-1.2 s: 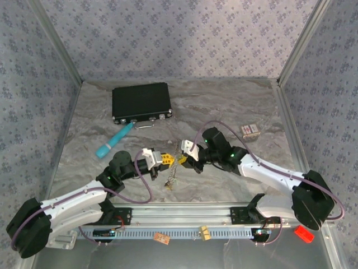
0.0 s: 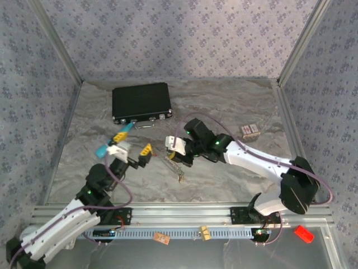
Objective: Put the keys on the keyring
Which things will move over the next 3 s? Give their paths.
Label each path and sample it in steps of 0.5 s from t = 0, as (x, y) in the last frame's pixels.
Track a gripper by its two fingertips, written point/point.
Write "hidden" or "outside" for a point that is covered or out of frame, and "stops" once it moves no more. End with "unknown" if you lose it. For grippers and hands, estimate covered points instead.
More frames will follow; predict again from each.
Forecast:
large metal keyring with tagged keys: (169, 164) (153, 162) (172, 158) (175, 156) stops
robot's left gripper: (129, 134)/(150, 144) (110, 137)/(131, 137) (113, 137)/(134, 135) (104, 138)/(125, 134) (98, 134)/(119, 131) (104, 134)/(123, 134) (97, 129)/(117, 126)
robot's right gripper: (170, 157)/(170, 157) (159, 153)/(159, 152) (191, 153)/(191, 153) (210, 150)/(212, 144) (241, 138)/(248, 137) (241, 131)/(247, 131) (240, 129)/(249, 129)

